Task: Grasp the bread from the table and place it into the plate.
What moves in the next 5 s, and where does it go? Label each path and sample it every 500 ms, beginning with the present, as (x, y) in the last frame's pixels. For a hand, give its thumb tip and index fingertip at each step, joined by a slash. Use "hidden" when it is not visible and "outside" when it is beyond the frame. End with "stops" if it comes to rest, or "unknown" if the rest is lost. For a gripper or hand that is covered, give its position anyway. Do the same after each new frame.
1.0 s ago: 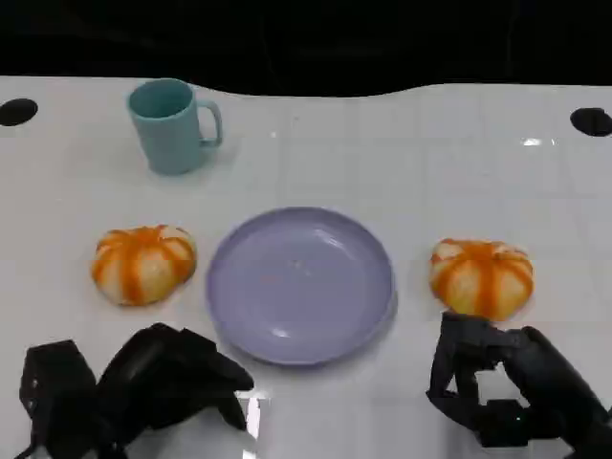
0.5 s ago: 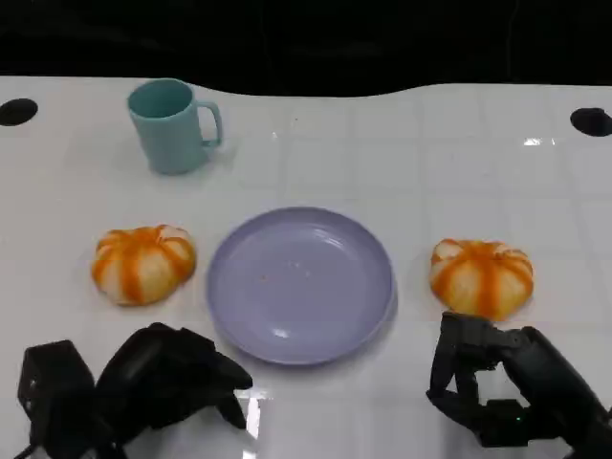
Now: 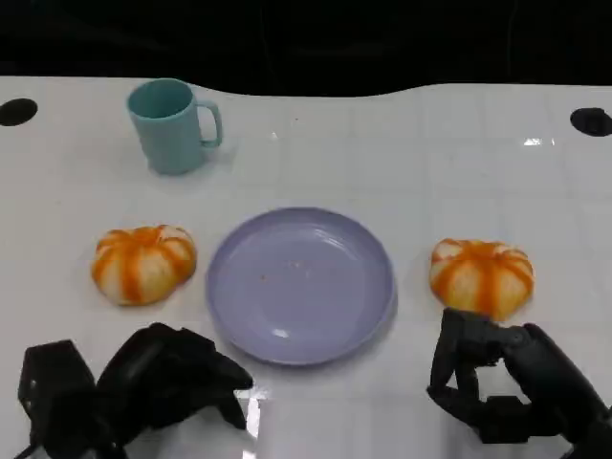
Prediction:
orange striped bread: (481, 279) (481, 279) (481, 279) (481, 279) (481, 279) (481, 278) (483, 269) (486, 263) (460, 245) (426, 224) (369, 237)
hand on the right: (429, 389)/(434, 387) (447, 349)/(439, 322) (461, 349)/(439, 257) (475, 341)/(450, 225) (470, 330)/(441, 220) (462, 322)/(436, 223) (463, 314)/(443, 224) (457, 305)/(446, 246) (433, 288)/(423, 237) (405, 269)/(393, 219) (361, 284)/(338, 236)

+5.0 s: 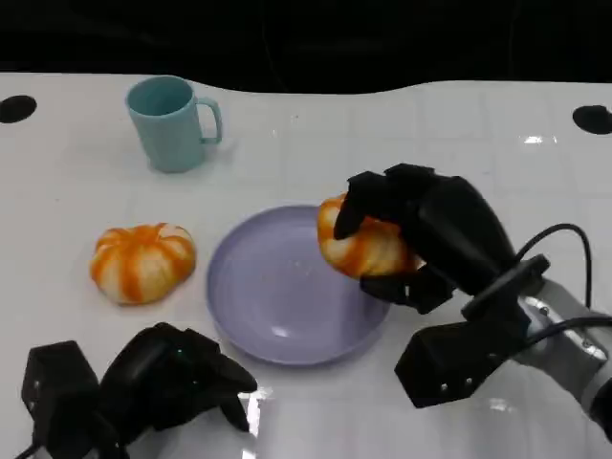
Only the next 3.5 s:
orange striped bread: (369, 237) (328, 254) (316, 267) (305, 287) (294, 307) stops
hand on the right: (361, 284)/(338, 236) (320, 298)/(295, 251) (308, 310)/(274, 248) (322, 312)/(285, 239) (337, 314)/(296, 231) (380, 348)/(356, 291) (418, 386)/(418, 373) (433, 409)/(439, 405)

